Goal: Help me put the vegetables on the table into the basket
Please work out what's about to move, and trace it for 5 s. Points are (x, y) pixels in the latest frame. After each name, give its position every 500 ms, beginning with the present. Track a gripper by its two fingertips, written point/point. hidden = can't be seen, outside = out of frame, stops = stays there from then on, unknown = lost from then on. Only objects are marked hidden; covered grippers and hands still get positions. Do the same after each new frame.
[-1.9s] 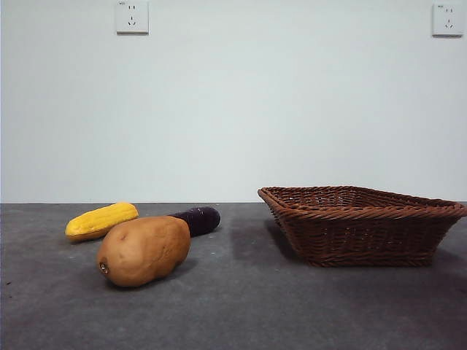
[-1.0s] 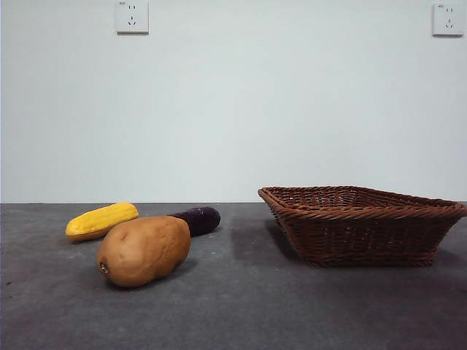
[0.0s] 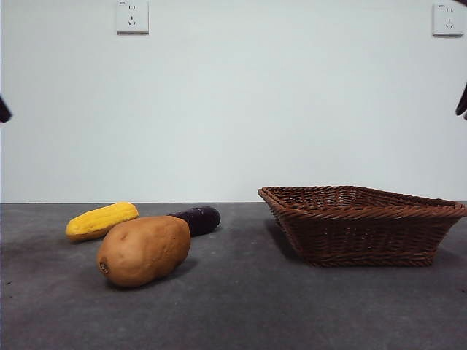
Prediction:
yellow corn cob: (101, 222) (101, 222) (101, 222) (101, 222) (101, 222) (101, 222) (108, 212) (171, 106) (262, 60) (279, 100) (326, 159)
brown wicker basket: (362, 225) (362, 225) (362, 225) (360, 222) (381, 141) (392, 95) (393, 88) (390, 89) (372, 91) (363, 89) (395, 147)
left gripper: (0, 124)/(10, 119) (0, 118)/(45, 111) (0, 122)/(43, 114) (0, 142)/(32, 134) (47, 175)/(93, 168) (70, 208)/(121, 206) (86, 209)/(122, 213) (146, 108)/(179, 99) (230, 64)/(274, 38) (239, 88)/(297, 39) (162, 60)/(226, 20)
right gripper: (458, 114)/(466, 135) (396, 135)/(451, 157) (369, 195)/(437, 207) (394, 203)/(403, 205) (425, 112)/(434, 114) (443, 63)/(451, 64) (446, 55)/(455, 57) (438, 56)/(446, 58) (403, 57)/(412, 59) (392, 53)/(401, 55) (433, 109)/(442, 111)

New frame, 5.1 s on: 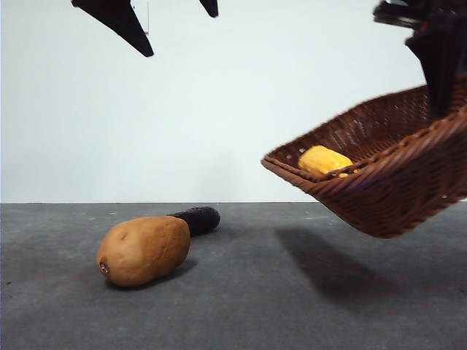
yellow corn cob: (332, 167) (342, 164) (344, 166) (344, 166) (309, 163) (267, 159) (294, 168) (327, 172) (334, 172) stops
brown potato: (143, 251) (143, 251) (144, 247) (178, 164) (265, 97) (340, 64) (358, 140) (391, 158) (400, 158) (400, 158) (393, 156)
purple eggplant: (172, 226) (172, 226) (172, 226) (172, 226) (172, 226) (172, 226) (172, 226) (172, 226) (172, 226) (176, 214) (207, 149)
brown wicker basket: (400, 155) (412, 156) (417, 156) (417, 156) (389, 151) (354, 145) (375, 155) (405, 162) (412, 163) (412, 163) (408, 160)
left gripper: (151, 55)/(215, 17) (118, 172)/(180, 163) (118, 241)/(183, 251) (145, 166)/(214, 167) (230, 117)/(309, 95) (301, 97)/(392, 56) (211, 96)/(282, 69) (156, 171)/(207, 165) (159, 216)/(203, 217) (173, 208)/(192, 212) (199, 142)/(225, 145)
right gripper: (439, 117)/(448, 119) (455, 122)/(464, 123) (460, 122)/(466, 124) (460, 122)/(466, 124) (426, 115)/(434, 116) (386, 103)/(395, 105) (409, 117)/(418, 118) (441, 124)/(450, 125) (449, 125)/(457, 126) (449, 125)/(458, 126) (445, 122)/(454, 124)

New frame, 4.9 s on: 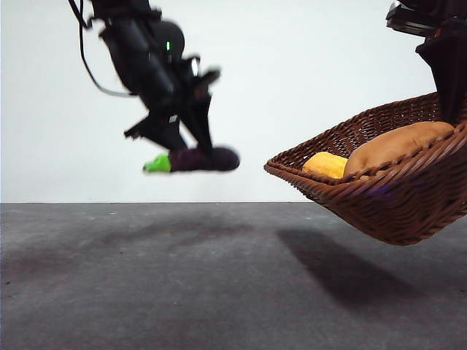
yellow corn cob: (334, 172) hidden hidden hidden (318, 201) (319, 208) stops
brown potato: (400, 159) (365, 142) (341, 130) (342, 154) (347, 204) (349, 215) stops
purple eggplant: (193, 160) (262, 106) (307, 86) (318, 135) (331, 182) (337, 195) stops
brown wicker basket: (412, 163) (390, 146) (374, 134) (373, 157) (374, 206) (372, 221) stops
left gripper: (185, 153)/(210, 156) (252, 99)/(284, 100) (287, 78)/(337, 59) (277, 100)/(349, 51) outside outside outside outside outside outside outside
right gripper: (449, 125)/(458, 127) (429, 111)/(438, 113) (414, 100)/(423, 102) (410, 127)/(419, 129) (408, 184)/(417, 185) (396, 201)/(427, 205) (408, 97)/(454, 64) outside outside outside outside

